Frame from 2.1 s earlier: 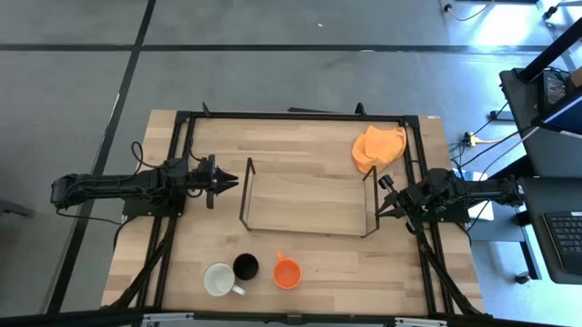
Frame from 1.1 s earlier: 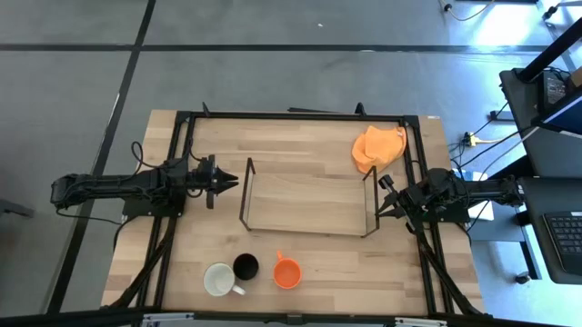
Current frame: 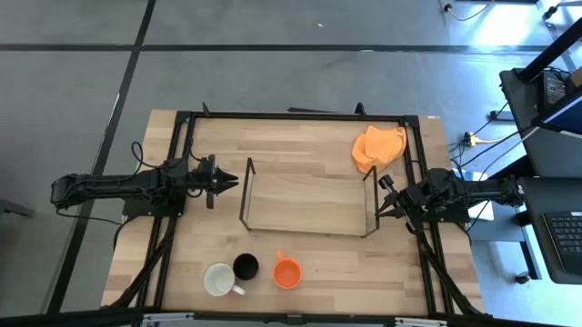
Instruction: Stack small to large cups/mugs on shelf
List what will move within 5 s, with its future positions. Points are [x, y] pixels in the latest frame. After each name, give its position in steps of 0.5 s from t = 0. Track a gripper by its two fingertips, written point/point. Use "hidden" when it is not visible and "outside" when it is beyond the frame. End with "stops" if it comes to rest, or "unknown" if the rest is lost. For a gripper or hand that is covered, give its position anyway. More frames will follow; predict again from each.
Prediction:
robot's right gripper: [376, 217]/[375, 215] [376, 217]/[375, 215] [376, 217]/[375, 215] [376, 217]/[375, 215] [376, 217]/[375, 215] [375, 214]/[374, 213] [377, 213]/[376, 211] [392, 198]/[391, 196] [381, 184]/[380, 182] [348, 181]/[348, 179] [297, 189]/[297, 187]

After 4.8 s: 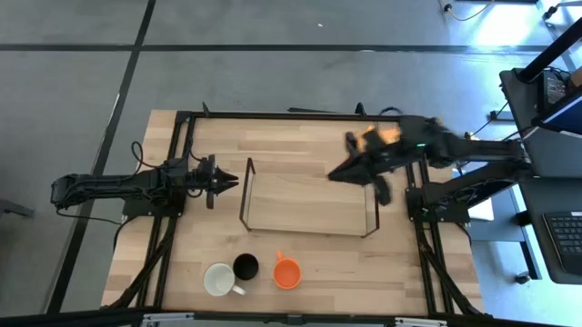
robot's left gripper: [238, 179]/[239, 183] [238, 177]/[239, 182] [238, 177]/[239, 181] [239, 176]/[239, 178] [238, 173]/[238, 174] [238, 172]/[237, 173] [238, 172]/[237, 173] [238, 172]/[238, 174] [239, 186]/[238, 187] [236, 196]/[236, 197] [235, 200]/[235, 201]
robot's right gripper: [326, 181]/[325, 179] [292, 196]/[292, 195] [274, 202]/[274, 201] [266, 219]/[266, 218] [256, 203]/[256, 203] [259, 142]/[257, 140] [271, 155]/[271, 153] [302, 196]/[303, 193] [302, 229]/[309, 220] [301, 260]/[308, 252] [298, 268]/[306, 261]

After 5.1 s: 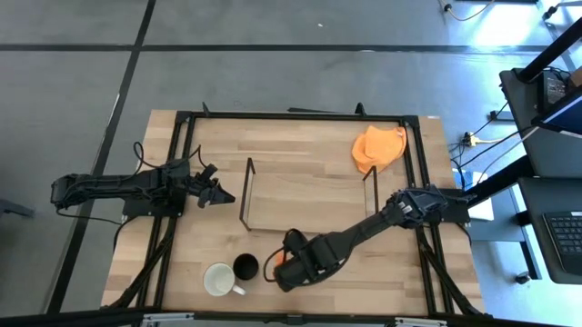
orange mug: [286, 271] [286, 271] [286, 271] [286, 270] [288, 267] [292, 250] [295, 221] [303, 201] [320, 195] [337, 188] [344, 194]
robot's right gripper: [296, 266]/[304, 259] [292, 262]/[301, 257] [293, 267]/[301, 261] [296, 265]/[299, 262] [298, 264]/[299, 264] [312, 242]/[313, 241] [305, 208]/[306, 207] [310, 210]/[311, 209] [328, 180]/[329, 180] [354, 177]/[355, 177] [352, 192]/[353, 192]

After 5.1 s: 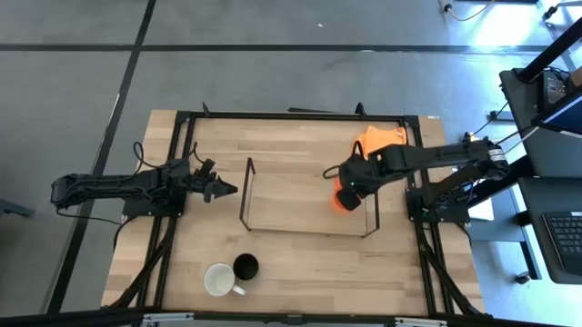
robot's left gripper: [238, 189]/[238, 191] [238, 183]/[238, 184] [237, 175]/[238, 176] [238, 176]/[238, 177] [238, 176]/[238, 177] [239, 179]/[239, 180] [235, 161]/[233, 162] [244, 152]/[244, 152] [279, 147]/[279, 147] [270, 140]/[270, 140] [267, 138]/[268, 139]
robot's right gripper: [356, 191]/[356, 191] [349, 189]/[350, 189] [350, 196]/[350, 195] [344, 195]/[344, 195] [342, 195]/[345, 191] [334, 180]/[338, 175] [332, 174]/[336, 169] [334, 176]/[337, 174] [338, 174]/[338, 174] [333, 179]/[333, 179] [325, 190]/[325, 189]

